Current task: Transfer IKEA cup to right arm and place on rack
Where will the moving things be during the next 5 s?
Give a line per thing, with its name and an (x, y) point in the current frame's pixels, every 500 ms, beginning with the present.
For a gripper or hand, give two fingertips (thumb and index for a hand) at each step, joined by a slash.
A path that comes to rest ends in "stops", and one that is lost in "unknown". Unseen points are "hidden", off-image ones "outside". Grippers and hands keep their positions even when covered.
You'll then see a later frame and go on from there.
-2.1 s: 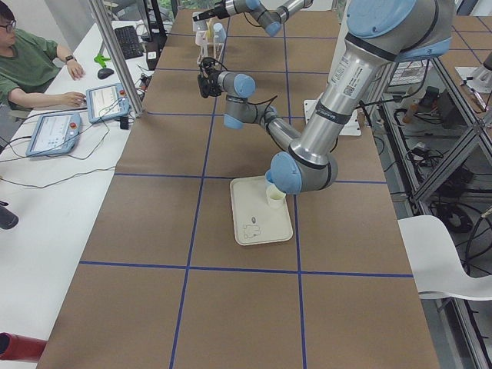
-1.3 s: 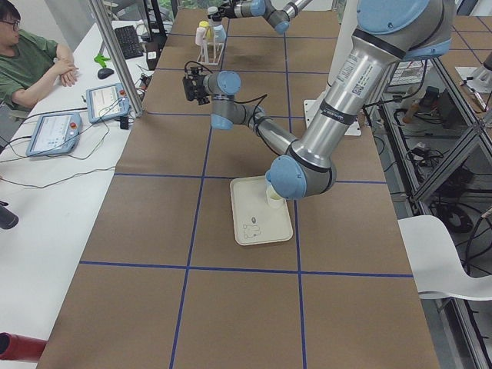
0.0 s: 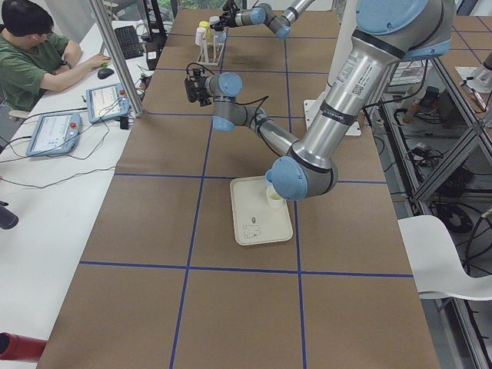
grey cup: (215, 25) (215, 26) (215, 26) (215, 27) (214, 28) (214, 29) (215, 32) (216, 35) stops
green-handled grabber tool: (101, 55) (84, 44) (67, 35) (54, 27) (41, 19) (33, 26) (34, 28) (37, 29) (40, 28) (42, 23) (42, 23)
hand on the right: (103, 55)/(110, 59) (84, 48)/(90, 51) (67, 40)/(72, 44) (53, 34)/(58, 37) (40, 28)/(45, 30) (46, 30)/(50, 31) (50, 31)/(55, 33) (54, 33)/(59, 36) stops
hand on the left: (60, 72)/(65, 74) (64, 66)/(69, 68) (63, 56)/(67, 58) (50, 38)/(51, 37) (37, 22)/(35, 16) (25, 24)/(21, 19) (24, 27)/(20, 21) (25, 29)/(21, 23) (28, 26)/(24, 21) (35, 19)/(28, 13) (34, 21)/(27, 16)
robot's left gripper: (197, 98)/(193, 78) (197, 99)/(192, 78) (197, 99)/(192, 79) (197, 99)/(192, 79) (197, 99)/(192, 78) (197, 99)/(192, 79) (197, 99)/(192, 79) (197, 99)/(193, 79) (197, 99)/(193, 79) (198, 106)/(194, 86) (187, 130)/(184, 108)
robot's right gripper: (211, 27)/(216, 20) (211, 28)/(216, 21) (211, 30)/(216, 23) (210, 31)/(214, 24) (210, 31)/(214, 24) (210, 32)/(215, 25) (210, 32)/(215, 25) (210, 34)/(216, 24) (210, 30)/(215, 20) (206, 16)/(212, 8) (212, 19)/(216, 15)

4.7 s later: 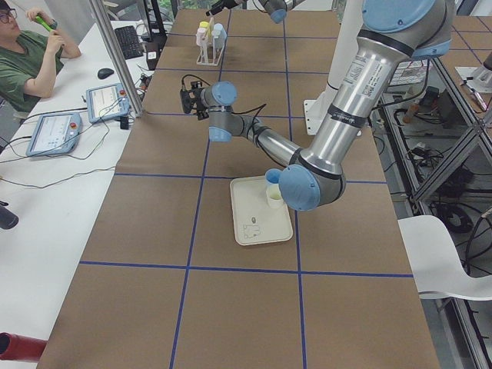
pale yellow cup: (275, 196) (275, 196) (275, 196) (275, 196) (275, 196) (275, 196) (275, 196) (275, 196) (275, 196) (258, 182) (226, 155)
green-handled grabber tool: (42, 22) (42, 23) (42, 24) (39, 25) (39, 27) (40, 29) (36, 27) (32, 25) (30, 25) (27, 24) (25, 24)
hand on the right: (54, 32)/(60, 35) (57, 35)/(62, 37) (56, 35)/(62, 38) (50, 30)/(56, 33) (50, 30)/(56, 32) (54, 33)/(60, 35) (46, 31)/(52, 33) (38, 29)/(44, 31) (35, 29)/(42, 31) (32, 29)/(38, 31) (27, 29)/(34, 31)
hand on the left: (35, 19)/(28, 14) (33, 22)/(27, 17) (32, 25)/(26, 20) (30, 26)/(25, 22) (28, 28)/(23, 24) (25, 30)/(20, 26) (25, 29)/(20, 24) (25, 28)/(20, 22) (24, 28)/(19, 23) stops
robot's left gripper: (195, 113)/(191, 92) (189, 142)/(186, 120) (220, 181)/(218, 159) (249, 198)/(248, 176) (271, 211)/(270, 189) (277, 213)/(276, 194) (277, 210)/(276, 197) (277, 207)/(276, 196) (276, 203)/(276, 202) (265, 201)/(265, 201) (227, 167)/(227, 166)
robot's right gripper: (207, 15)/(213, 9) (214, 21)/(218, 19) (216, 24)/(221, 27) (218, 29)/(223, 33) (218, 32)/(223, 35) stops

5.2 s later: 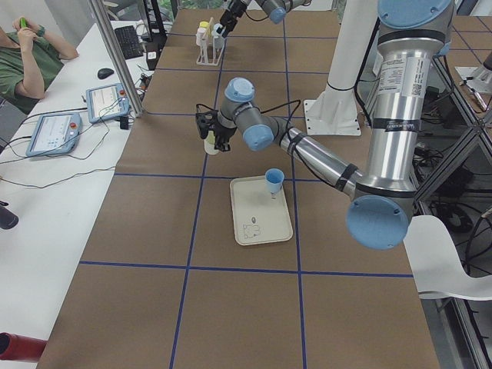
pale yellow cup: (211, 143) (210, 115) (208, 87) (207, 63) (215, 57) (219, 52) (222, 48) (225, 45) (226, 44) (220, 42) (213, 41)
hand on the right: (25, 28)/(32, 31) (29, 29)/(36, 31) (33, 29)/(39, 31) (36, 29)/(42, 32) (32, 29)/(38, 32) stops
robot's left gripper: (215, 146)/(215, 146) (206, 107)/(206, 107) (203, 91)/(203, 90) (214, 71)/(214, 71) (221, 64)/(220, 64) (226, 57)/(225, 57) (228, 54)/(227, 53) (231, 51)/(230, 50) (232, 51)/(232, 50) (236, 55)/(230, 45) (234, 57)/(226, 42)
robot's right gripper: (218, 34)/(223, 38) (218, 32)/(224, 40) (217, 34)/(223, 45) (217, 33)/(223, 46) (220, 34)/(226, 49) (219, 36)/(225, 50) (219, 37)/(225, 51) (219, 37)/(225, 51) (218, 39)/(223, 51) (217, 40)/(221, 50) (209, 38)/(213, 47)

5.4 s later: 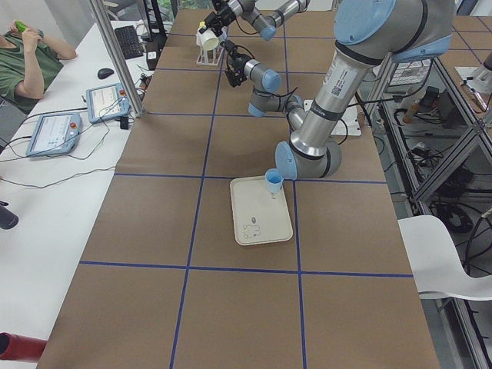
pale yellow cup: (208, 39) (198, 32) (188, 25) (184, 23) (186, 24) (188, 26) (191, 28) (194, 31) (196, 34) (199, 41) (199, 42)
green-handled grabber tool: (22, 27) (22, 26) (22, 26) (34, 21) (51, 20) (55, 18) (56, 17) (50, 21) (43, 26) (44, 28) (48, 26)
hand on the right: (30, 28)/(36, 31) (30, 29)/(36, 31) (31, 29)/(37, 31) (32, 31)/(38, 33) (32, 31)/(38, 34) (33, 30)/(39, 33) (34, 29)/(41, 31) (34, 37)/(40, 39) (33, 46)/(39, 49) (36, 49)/(42, 51) (36, 39)/(43, 41)
hand on the left: (15, 30)/(10, 25) (16, 29)/(11, 24) (17, 28)/(12, 23) (29, 19)/(24, 12) (46, 14)/(41, 5) (49, 12)/(44, 3) (49, 11)/(43, 2) (45, 18)/(39, 10) (42, 26)/(34, 19) (47, 29)/(40, 22) (48, 25)/(42, 18)
robot's left gripper: (228, 60)/(222, 44) (214, 74)/(209, 55) (206, 83)/(202, 63) (205, 87)/(200, 67) (205, 88)/(201, 68) (205, 89)/(201, 69) stops
robot's right gripper: (200, 34)/(204, 41) (189, 28)/(193, 30) (181, 23)/(186, 19) (175, 23)/(181, 17) (178, 25)/(183, 19) (182, 27)/(187, 20) (185, 30)/(190, 23) (188, 33)/(193, 25) stops

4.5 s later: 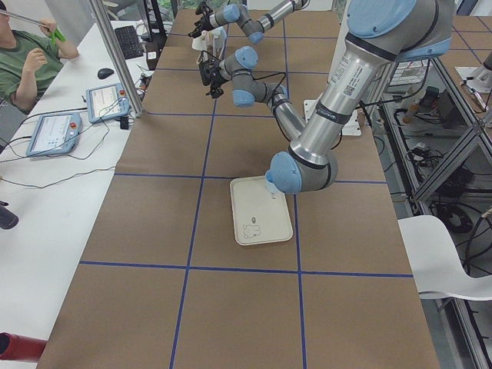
green-handled grabber tool: (44, 28) (48, 26) (52, 23) (42, 25) (32, 26) (27, 27) (27, 26) (29, 25) (31, 25) stops
hand on the right: (36, 49)/(42, 52) (36, 39)/(43, 41) (36, 28)/(43, 31) (37, 27)/(44, 29) (38, 25)/(45, 26) (38, 23)/(45, 25) (38, 23)/(45, 25) (42, 24)/(49, 27) (46, 26)/(53, 29) (46, 27)/(53, 30) (42, 27)/(49, 29)
hand on the left: (47, 29)/(40, 22) (48, 25)/(42, 18) (49, 21)/(44, 13) (42, 22)/(36, 16) (35, 23)/(29, 19) (30, 23)/(24, 19) (30, 21)/(23, 17) (30, 21)/(24, 16) (31, 21)/(25, 15) (32, 20)/(27, 14) (33, 20)/(29, 13)
robot's left gripper: (207, 94)/(203, 74) (206, 92)/(201, 72) (198, 96)/(192, 76) (193, 121)/(187, 100) (214, 163)/(209, 141) (242, 188)/(238, 167) (263, 191)/(261, 172) (274, 192)/(272, 173) (278, 194)/(276, 177) (278, 192)/(277, 180) (278, 189)/(277, 182)
robot's right gripper: (190, 36)/(195, 26) (187, 34)/(192, 25) (183, 29)/(188, 21) (186, 27)/(191, 25) (193, 26)/(199, 30) (201, 31)/(207, 38) (204, 36)/(210, 42) (205, 37)/(211, 43) stops

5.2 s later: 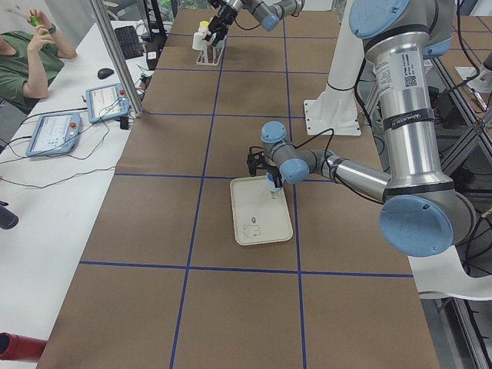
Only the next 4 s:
blue cup: (274, 181) (246, 165) (218, 149) (198, 120) (195, 97) (201, 79) (207, 64) (213, 55) (215, 50)
hand on the left: (34, 19)/(30, 12) (32, 18)/(27, 10) (30, 16)/(24, 8) (22, 19)/(16, 12) (22, 18)/(16, 11) (28, 13)/(24, 6) (31, 10)/(27, 2) (27, 10)/(21, 3) (31, 10)/(26, 3)
robot's left gripper: (277, 185)/(277, 184) (262, 179)/(262, 179) (228, 158)/(228, 158) (206, 123)/(206, 122) (197, 102)/(197, 101) (205, 82)/(205, 81) (216, 71)/(216, 70) (222, 61)/(222, 60) (222, 55)/(222, 55)
robot's right gripper: (207, 41)/(213, 46) (208, 42)/(214, 47) (208, 40)/(214, 47) (208, 37)/(214, 46) (207, 31)/(214, 44) (207, 28)/(213, 43) (207, 28)/(214, 44) (209, 30)/(215, 46) (212, 34)/(218, 50)

